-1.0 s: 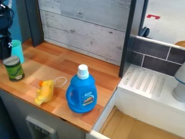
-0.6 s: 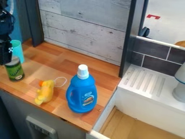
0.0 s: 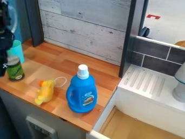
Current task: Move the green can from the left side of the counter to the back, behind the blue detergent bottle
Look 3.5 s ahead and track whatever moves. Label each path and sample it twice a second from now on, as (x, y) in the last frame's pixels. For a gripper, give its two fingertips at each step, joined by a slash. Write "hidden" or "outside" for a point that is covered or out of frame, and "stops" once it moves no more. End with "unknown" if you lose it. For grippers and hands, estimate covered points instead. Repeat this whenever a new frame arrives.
green can: (14, 69) (16, 69) (25, 69) (45, 66) (62, 58) (62, 55) stops
black robot gripper: (1, 76)/(0, 68) (4, 76)/(2, 68) (18, 77)/(12, 69) (40, 73)/(32, 65) (61, 66)/(50, 60) (49, 55)/(37, 50) (24, 45)/(16, 39) (11, 41)/(4, 35)

